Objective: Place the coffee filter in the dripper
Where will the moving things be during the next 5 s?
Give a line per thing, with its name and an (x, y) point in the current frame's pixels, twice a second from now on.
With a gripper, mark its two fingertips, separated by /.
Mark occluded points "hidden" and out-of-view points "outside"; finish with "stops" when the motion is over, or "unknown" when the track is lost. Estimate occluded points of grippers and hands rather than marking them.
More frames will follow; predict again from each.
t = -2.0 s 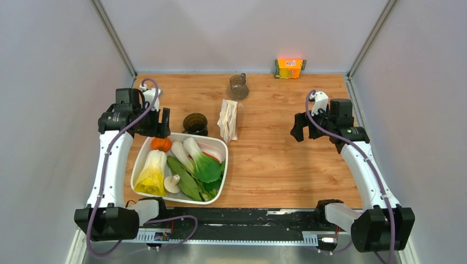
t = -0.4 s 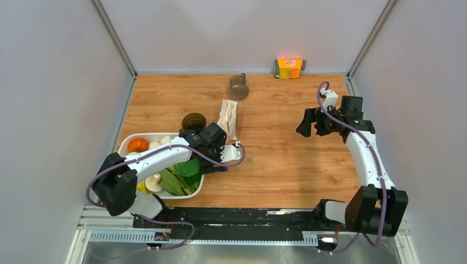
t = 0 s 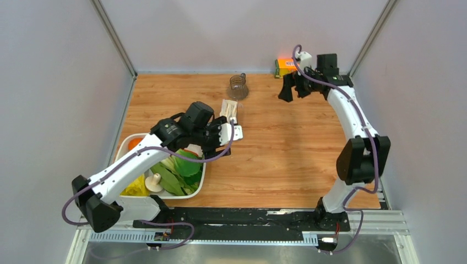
glass coffee server: (238, 88) (238, 88) (238, 88) (238, 88) (238, 88) (238, 88) (235, 88) (229, 88) (233, 91) (246, 99) (249, 103)
robot's left gripper: (220, 136)/(223, 155) (200, 116)/(210, 129) (196, 117)/(207, 126) (195, 117)/(206, 125) (193, 116)/(204, 124) (190, 106)/(203, 110) (188, 84)/(201, 84) (197, 88)/(208, 86) (209, 84)/(220, 81) (233, 92)/(242, 90) (250, 95)/(258, 96)
robot's right gripper: (279, 97)/(294, 90) (245, 90)/(257, 83) (243, 74)/(254, 69) (243, 79)/(251, 76) (240, 78)/(249, 75) (256, 70)/(263, 69) (245, 83)/(251, 81) (238, 101)/(243, 98) (252, 94)/(258, 91) (274, 95)/(286, 88) (278, 105)/(287, 95)

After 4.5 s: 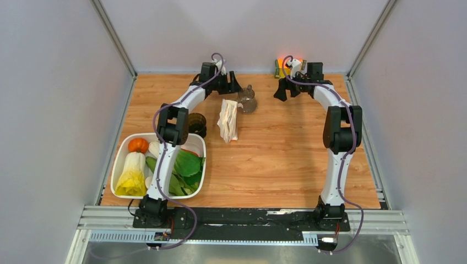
glass coffee server: (247, 100) (249, 104) (252, 107) (254, 110) (254, 110) (254, 110) (254, 110) (256, 111) (266, 122) (266, 143) (256, 152)
robot's left gripper: (234, 92)/(243, 91) (250, 95)/(257, 96) (230, 83)/(239, 83) (232, 80)/(240, 80) (233, 85)/(240, 86) (229, 86)/(236, 85) (229, 86)/(236, 86) (228, 87)/(235, 86) (222, 80)/(230, 80) (211, 80)/(219, 79) (206, 89)/(215, 89)
robot's right gripper: (275, 96)/(286, 88) (278, 105)/(287, 95) (267, 114)/(273, 103) (264, 120)/(268, 106) (273, 92)/(276, 78) (265, 96)/(267, 84) (260, 100)/(261, 91) (259, 98)/(259, 97) (272, 106)/(272, 105) (275, 130)/(275, 130) (264, 145)/(265, 144)

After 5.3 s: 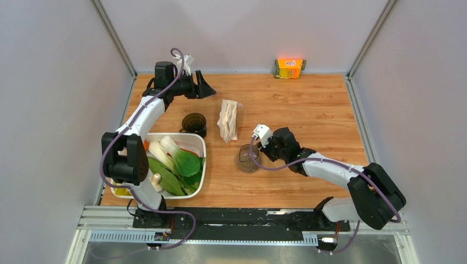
robot's left gripper: (205, 92)/(215, 92) (196, 90)/(207, 92) (206, 100)/(211, 112) (238, 132)/(231, 146) (246, 134)/(236, 147) (243, 149)/(238, 157) (235, 156)/(234, 160) (223, 137)/(226, 149) (168, 126)/(173, 131) (169, 126)/(174, 131) (174, 126)/(179, 131)
robot's right gripper: (262, 150)/(264, 148) (264, 165)/(267, 153) (269, 163)/(274, 145) (294, 139)/(306, 127) (297, 143)/(308, 133) (300, 143)/(311, 133) (300, 143)/(311, 133) (301, 143)/(312, 133) (300, 145)/(311, 135) stops

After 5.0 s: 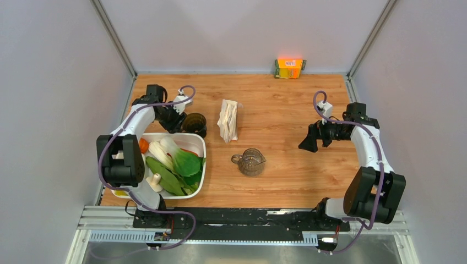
dark coffee dripper: (195, 125) (198, 124) (200, 124) (201, 123) (200, 116) (207, 112) (237, 120) (235, 103) (227, 85) (225, 90) (246, 135)
robot's left gripper: (174, 126)/(180, 131) (178, 122)/(184, 127) (183, 124)/(188, 131) (187, 125)/(190, 130) (190, 125)/(190, 126) (179, 95)/(180, 97) (220, 117)/(220, 119) (209, 99)/(210, 101) (210, 92)/(211, 94) (210, 100)/(211, 101) (232, 139)/(232, 141)
robot's right gripper: (299, 146)/(310, 137) (299, 146)/(309, 137) (299, 147)/(309, 139) (299, 148)/(309, 140) (299, 149)/(309, 141) (299, 150)/(308, 142) (294, 155)/(301, 147) (270, 172)/(271, 166) (262, 171)/(263, 167) (264, 163)/(266, 158) (288, 145)/(297, 136)

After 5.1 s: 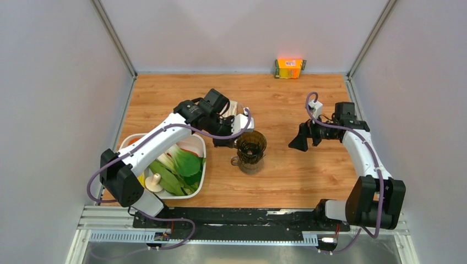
robot's left gripper: (233, 144)/(233, 146) (236, 144)/(236, 146) (237, 148)/(237, 150) (235, 146)/(236, 156) (222, 119)/(227, 135) (206, 112)/(214, 115) (215, 113)/(218, 114) (219, 115)/(221, 115) (220, 115)/(220, 115) (221, 114)/(221, 114) (220, 109)/(220, 109)
robot's right gripper: (289, 145)/(299, 136) (287, 143)/(297, 135) (287, 142)/(297, 134) (287, 142)/(297, 134) (287, 139)/(298, 131) stops

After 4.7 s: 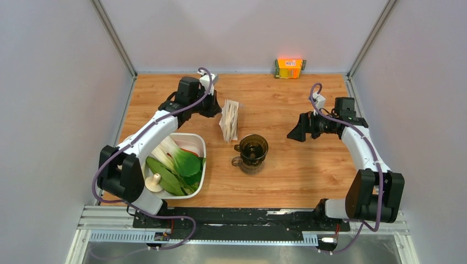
white paper coffee filter: (223, 119) (222, 117) (222, 108) (238, 117) (245, 120) (257, 91) (256, 75) (251, 74) (251, 79) (251, 104) (249, 132)
robot's left gripper: (221, 110)/(221, 110) (219, 110)/(219, 110) (215, 102)/(215, 102) (225, 108)/(225, 108) (234, 116)/(234, 116) (211, 79)/(224, 88) (227, 62)/(236, 60) (240, 70)/(249, 67) (246, 75)/(246, 75) (240, 100)/(240, 100) (244, 125)/(244, 125)
robot's right gripper: (287, 136)/(299, 130) (287, 136)/(299, 130) (288, 131)/(299, 124) (277, 111)/(284, 94) (255, 136)/(254, 116) (261, 99)/(261, 99) (263, 78)/(263, 78) (257, 82)/(257, 82) (251, 90)/(261, 82) (261, 117)/(278, 88) (248, 149)/(249, 129)

